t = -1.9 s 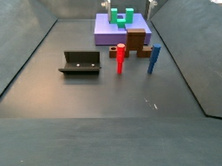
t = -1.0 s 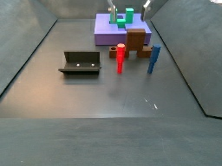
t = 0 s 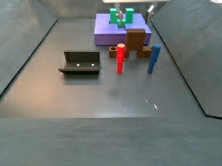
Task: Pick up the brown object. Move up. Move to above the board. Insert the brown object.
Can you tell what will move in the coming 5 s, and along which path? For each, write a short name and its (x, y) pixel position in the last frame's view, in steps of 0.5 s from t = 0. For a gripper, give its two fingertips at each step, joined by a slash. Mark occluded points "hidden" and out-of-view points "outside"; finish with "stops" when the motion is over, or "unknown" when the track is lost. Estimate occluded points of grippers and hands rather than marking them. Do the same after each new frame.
brown T-shaped block: (135, 44) (135, 44) (136, 44) (137, 44) (138, 44) (137, 42) (137, 38) (139, 31) (142, 11) hidden hidden
gripper: (121, 24)/(145, 23) (124, 29)/(148, 28) (126, 32)/(149, 31) (126, 38)/(149, 37) (132, 40)/(142, 39) (131, 39)/(141, 38) (131, 37)/(141, 36) (132, 29)/(143, 28) outside outside outside

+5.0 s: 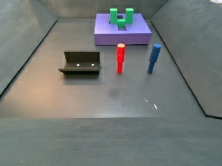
brown T-shaped block: hidden hidden hidden hidden hidden (125, 0) (123, 3) (121, 5) (120, 9) (124, 11) (124, 12)
gripper: outside outside outside outside outside outside outside outside outside/(119, 2) (122, 1)/(123, 4) (118, 5)/(119, 8)

